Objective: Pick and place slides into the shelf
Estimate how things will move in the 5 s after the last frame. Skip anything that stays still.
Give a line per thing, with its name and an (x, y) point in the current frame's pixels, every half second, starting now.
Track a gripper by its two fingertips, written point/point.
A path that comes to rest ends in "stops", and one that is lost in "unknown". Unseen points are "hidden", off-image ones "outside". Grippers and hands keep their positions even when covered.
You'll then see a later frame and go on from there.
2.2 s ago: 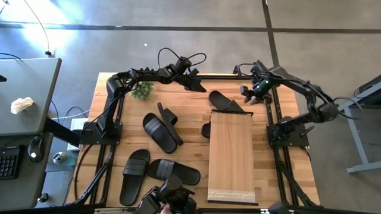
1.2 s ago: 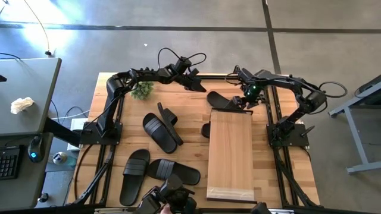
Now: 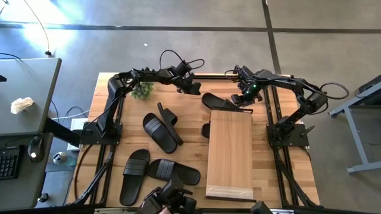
robot's left gripper: (198, 95)/(201, 95) (198, 96)/(201, 96) (198, 97)/(201, 97) (198, 96)/(201, 97) (198, 97)/(201, 97) (198, 96)/(201, 97) (198, 97)/(201, 97) (197, 97)/(200, 97) (195, 99)/(198, 99) (194, 101)/(197, 101) (195, 103)/(198, 103)
robot's right gripper: (237, 107)/(242, 107) (234, 106)/(238, 105) (239, 100)/(243, 100) (235, 105)/(240, 106) (234, 107)/(238, 108) (232, 107)/(234, 107) (233, 103)/(233, 103) (234, 98)/(234, 98) (239, 104)/(239, 104) (248, 103)/(248, 103) (247, 112)/(247, 112)

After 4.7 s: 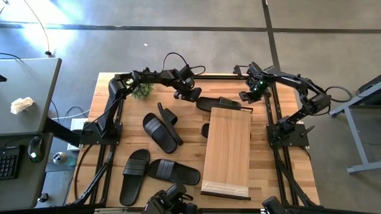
black slide sandal: (221, 106) (221, 106) (220, 106) (218, 107) (216, 106) (216, 105) (217, 104) (213, 95) (214, 80) (205, 74) (187, 95)
robot's left gripper: (194, 102)/(198, 102) (195, 103)/(198, 103) (195, 103)/(198, 103) (193, 104)/(197, 105) (191, 105)/(195, 106) (194, 102)/(197, 103) (196, 102)/(197, 103) (196, 91)/(197, 92) (196, 77)/(197, 77) (184, 70)/(185, 71) (160, 83)/(161, 83)
robot's right gripper: (248, 104)/(248, 104) (245, 113)/(245, 113) (240, 109)/(240, 109) (235, 111)/(235, 111) (233, 111)/(233, 111) (233, 111)/(233, 111) (234, 111)/(234, 111) (236, 105)/(236, 105) (243, 94)/(243, 94) (250, 91)/(250, 91) (255, 98)/(255, 98)

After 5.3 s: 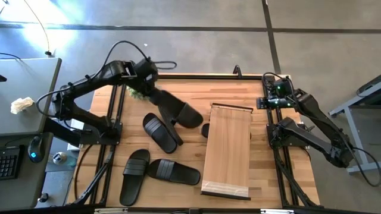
black slide sandal: (177, 108) (183, 130) (196, 143) (201, 145) (207, 148) (211, 149) stops
robot's left gripper: (158, 98)/(159, 98) (167, 116)/(168, 117) (181, 130)/(181, 130) (189, 139)/(190, 140) (196, 140)/(197, 141) (198, 142)/(199, 143) stops
robot's right gripper: (257, 104)/(257, 104) (260, 115)/(260, 115) (259, 117)/(259, 117) (258, 118)/(258, 118) (258, 119)/(258, 119) (260, 123)/(260, 123) (269, 127)/(269, 127) (260, 126)/(260, 126) (249, 132)/(249, 132) (259, 154)/(259, 154) (258, 163)/(258, 163)

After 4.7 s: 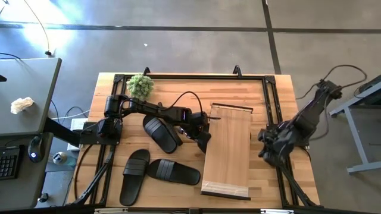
robot's left gripper: (201, 141)/(202, 142) (200, 142)/(202, 143) (199, 143)/(202, 145) (198, 148)/(201, 149) (194, 149)/(196, 151) (194, 148)/(195, 150) (193, 144)/(195, 148) (191, 141)/(194, 148) (182, 140)/(182, 146) (187, 143)/(188, 147) (191, 146)/(192, 148)
robot's right gripper: (260, 157)/(260, 157) (251, 170)/(251, 170) (243, 171)/(243, 171) (243, 171)/(243, 171) (242, 164)/(242, 164) (243, 165)/(243, 165) (243, 168)/(243, 168) (242, 169)/(242, 169) (242, 172)/(242, 172) (235, 170)/(235, 170) (238, 165)/(238, 165)

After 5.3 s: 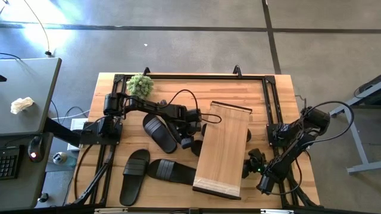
black slide sandal: (214, 155) (214, 155) (214, 155) (214, 155) (214, 155) (214, 155) (214, 155) (214, 155) (215, 155) (218, 156) (222, 156)
robot's left gripper: (192, 146)/(192, 148) (191, 140)/(192, 143) (189, 135)/(190, 137) (187, 129)/(188, 131) (189, 134)/(190, 136) (184, 145)/(184, 147) (188, 149)/(188, 151) (189, 142)/(189, 142) (190, 145)/(190, 145) (194, 148)/(194, 148) (198, 148)/(198, 148)
robot's right gripper: (240, 161)/(240, 161) (241, 162)/(241, 162) (251, 160)/(251, 160) (256, 140)/(256, 140) (249, 139)/(249, 139) (244, 140)/(244, 140) stops

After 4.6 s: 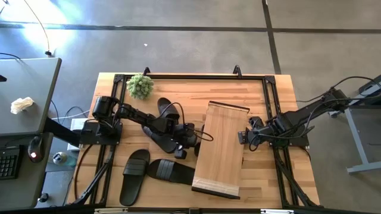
robot's left gripper: (195, 148)/(195, 148) (197, 147)/(197, 147) (197, 147)/(197, 147) (197, 148)/(197, 148) (195, 149)/(195, 149) (195, 149)/(195, 149) (197, 149)/(197, 149) (199, 142)/(199, 142) (190, 142)/(190, 142) (187, 156)/(187, 156) (192, 159)/(192, 159)
robot's right gripper: (244, 140)/(244, 140) (246, 140)/(246, 140) (255, 148)/(255, 148) (252, 174)/(252, 174) (241, 178)/(241, 178) (240, 172)/(240, 172) (241, 165)/(241, 165) (242, 164)/(242, 164) (243, 167)/(243, 167) (242, 170)/(242, 170) (242, 171)/(242, 171)

